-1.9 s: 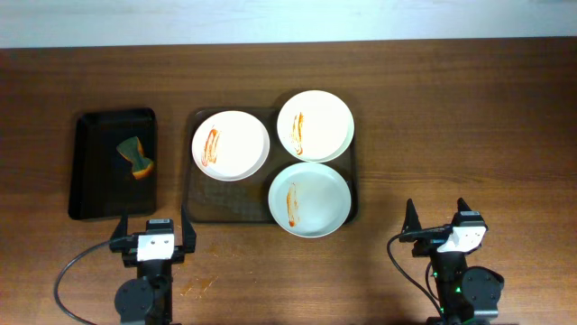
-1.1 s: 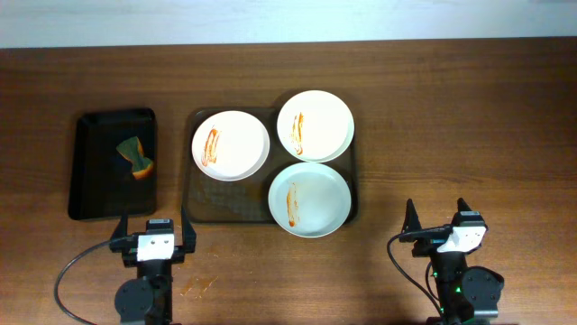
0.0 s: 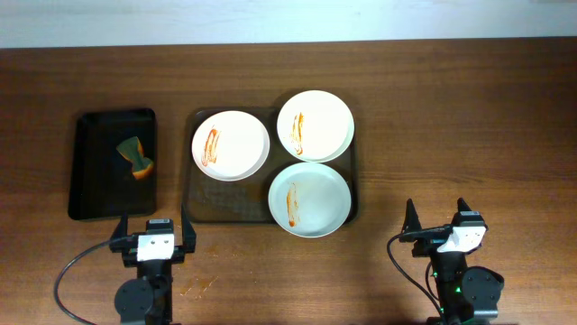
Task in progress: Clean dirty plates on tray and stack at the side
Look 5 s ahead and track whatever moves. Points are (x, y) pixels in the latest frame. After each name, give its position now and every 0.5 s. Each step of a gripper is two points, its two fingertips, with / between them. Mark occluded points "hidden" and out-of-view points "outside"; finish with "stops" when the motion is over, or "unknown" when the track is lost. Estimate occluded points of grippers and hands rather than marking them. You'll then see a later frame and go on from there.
green and orange sponge: (135, 157) (135, 157) (135, 157) (135, 157) (135, 157) (135, 157) (135, 157) (142, 158) (189, 161) (216, 148) (214, 158)
robot's left gripper: (128, 209)/(180, 207) (128, 209)/(180, 207) (127, 208)/(179, 206) (92, 107)/(153, 103) (136, 110)/(179, 104) (96, 125)/(137, 109) (121, 149)/(144, 135) (136, 157)/(136, 157) (204, 137)/(204, 137) (219, 142)/(219, 142) (222, 146)/(222, 146)
robot's right gripper: (411, 200)/(458, 199) (411, 200)/(458, 199) (406, 198)/(454, 193) (416, 133)/(468, 127) (278, 115)/(312, 115) (255, 140)/(265, 142) (261, 146)/(261, 146) stops

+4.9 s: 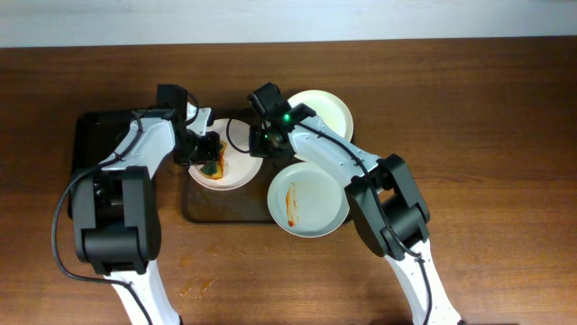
green and orange sponge: (214, 162) (215, 143) (215, 130) (210, 138) (204, 152) (204, 153) (197, 142) (178, 124) (168, 124) stops
pale pink plate: (225, 154) (224, 153) (224, 153) (223, 153) (223, 155) (222, 155) (222, 154) (222, 156) (231, 146) (244, 124) (269, 118)
robot's left gripper: (217, 158)/(217, 158) (198, 139)/(198, 139) (207, 107)/(207, 107) (209, 125)/(209, 125) (206, 148)/(206, 148) (229, 151)/(229, 151) (218, 170)/(218, 170) (176, 118)/(176, 118) (170, 118)/(170, 118) stops
robot's right gripper: (259, 148)/(259, 148) (258, 147)/(258, 147) (258, 149)/(258, 149) (258, 148)/(258, 148) (257, 149)/(257, 149) (257, 149)/(257, 149) (256, 148)/(257, 148) (254, 151)/(256, 151) (281, 126)/(281, 126) (259, 123)/(259, 123) (266, 124)/(266, 124)

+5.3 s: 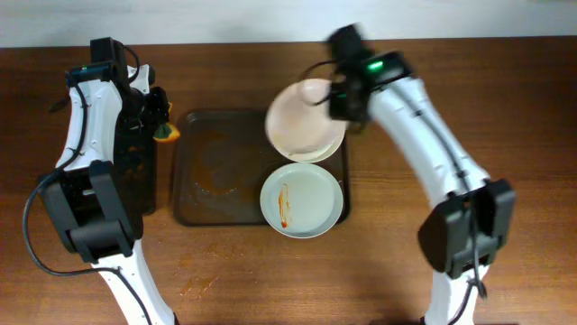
green and orange sponge: (166, 125) (170, 124) (184, 123) (199, 122) (206, 124) (203, 133) (203, 141) (210, 149) (217, 147) (211, 159) (199, 184)
pale pink plate: (305, 117) (414, 153) stops
pale blue plate: (302, 200) (302, 200) (299, 200) (296, 199) (282, 191) (251, 172) (229, 160) (228, 161) (226, 159) (225, 168) (223, 185)
robot's left gripper: (167, 119)/(167, 119) (172, 117)/(172, 117) (193, 115)/(193, 115) (208, 115)/(208, 115) (207, 110)/(207, 110) (191, 107)/(191, 107) (193, 134)/(193, 134) (216, 141)/(216, 141) (233, 154)/(233, 154) (231, 169)/(231, 169) (205, 186)/(205, 186)
robot's right gripper: (351, 109)/(351, 109) (445, 165)/(459, 172) (343, 162)/(356, 165) (337, 197)/(349, 197) (298, 188)/(299, 188) (269, 160)/(270, 160) (260, 163)/(271, 166) (266, 160)/(266, 160) (265, 160)/(265, 160) stops

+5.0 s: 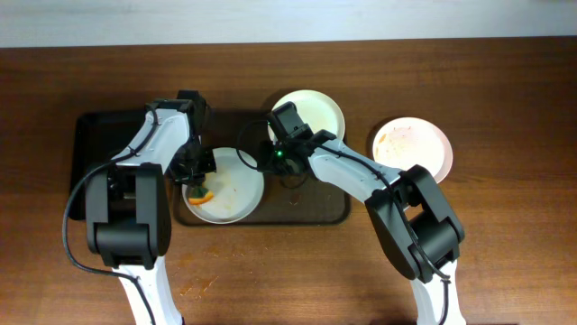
green and orange sponge: (199, 188) (190, 126) (183, 106) (181, 107) (180, 109) (184, 103) (189, 95) (196, 93) (212, 130) (224, 156) (232, 172)
pale blue plate: (224, 185) (221, 182) (227, 170) (265, 145) (303, 124) (342, 128) (380, 141) (413, 152) stops
cream plate: (307, 126) (307, 126) (307, 126) (307, 126) (307, 126) (294, 136) (276, 148) (259, 158) (247, 152) (239, 154) (236, 162)
robot's left gripper: (200, 186)/(200, 186) (213, 104)/(213, 104) (182, 97)/(182, 97) (180, 97)/(180, 97) (178, 97)/(178, 97) (190, 104)/(190, 104) (195, 78)/(195, 78) (195, 80)/(195, 80) (230, 129)/(230, 129) (247, 138)/(247, 138) (237, 174)/(237, 174)
robot's right gripper: (261, 162)/(261, 162) (249, 166)/(267, 167) (270, 168)/(270, 168) (285, 131)/(285, 131) (300, 124)/(300, 124) (446, 150)/(465, 164) (334, 145)/(341, 149) (289, 135)/(303, 135) (276, 154)/(276, 154) stops

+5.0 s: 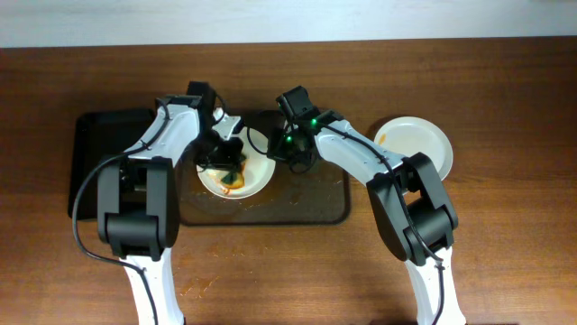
green and orange sponge: (233, 173) (237, 173) (235, 144) (197, 158) (164, 125) (163, 112) (163, 111) (103, 146) (105, 169) stops
cream plate: (236, 162) (235, 161) (234, 160) (243, 160) (265, 144) (298, 174) (294, 182) (298, 138) (348, 128) (408, 150) (410, 151)
robot's left gripper: (239, 171)/(239, 171) (227, 177)/(227, 177) (237, 137)/(237, 137) (249, 177)/(249, 177) (168, 116)/(168, 116) (165, 103)/(165, 103) (165, 102)/(165, 102) (101, 138)/(101, 138) (104, 118)/(146, 105) (146, 74)/(191, 72) (126, 50)/(178, 48)
robot's right gripper: (272, 154)/(272, 154) (270, 154)/(271, 154) (271, 154)/(271, 154) (270, 155)/(270, 155) (304, 138)/(304, 138) (299, 128)/(314, 125) (324, 183)/(333, 185) (337, 128)/(337, 128) (363, 126)/(363, 126) (426, 162)/(453, 175) (439, 150)/(496, 167)

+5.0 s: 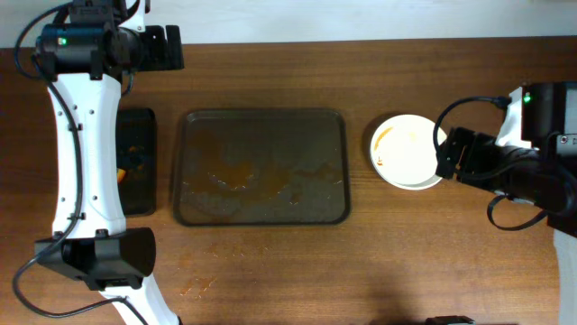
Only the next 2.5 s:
robot's left gripper: (126, 50)/(178, 48) (126, 51)/(178, 48) (126, 51)/(178, 48) (145, 53)/(194, 60) (131, 193)/(183, 196) (137, 206)/(188, 209)
robot's right gripper: (439, 150)/(496, 167) (407, 193)/(456, 189) (405, 202)/(453, 198) stops

